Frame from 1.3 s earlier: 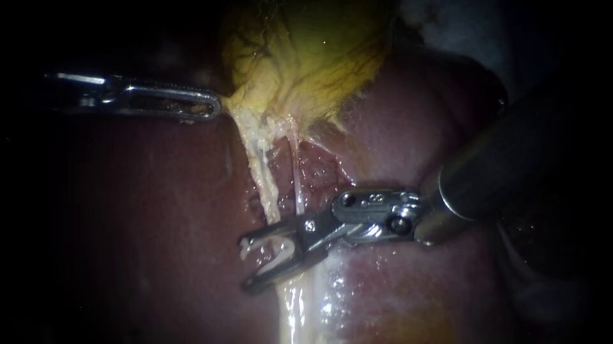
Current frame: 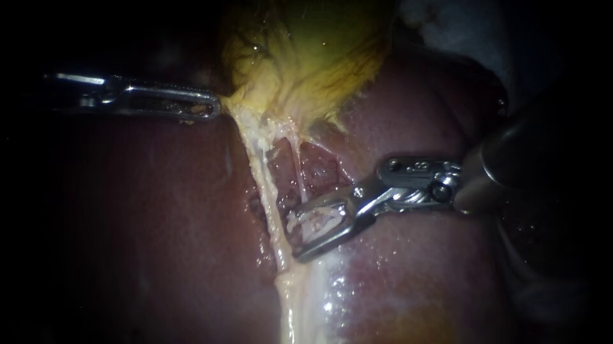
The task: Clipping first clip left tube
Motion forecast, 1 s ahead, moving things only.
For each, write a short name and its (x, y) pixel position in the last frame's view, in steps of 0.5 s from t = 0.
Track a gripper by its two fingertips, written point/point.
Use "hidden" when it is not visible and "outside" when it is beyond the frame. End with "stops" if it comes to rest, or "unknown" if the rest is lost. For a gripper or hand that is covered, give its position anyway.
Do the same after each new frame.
white surgical clip: (314, 226) (295, 226) (281, 256)
right gripper: (289, 211)/(297, 258) (266, 217)/(281, 259) (248, 247)/(270, 290)

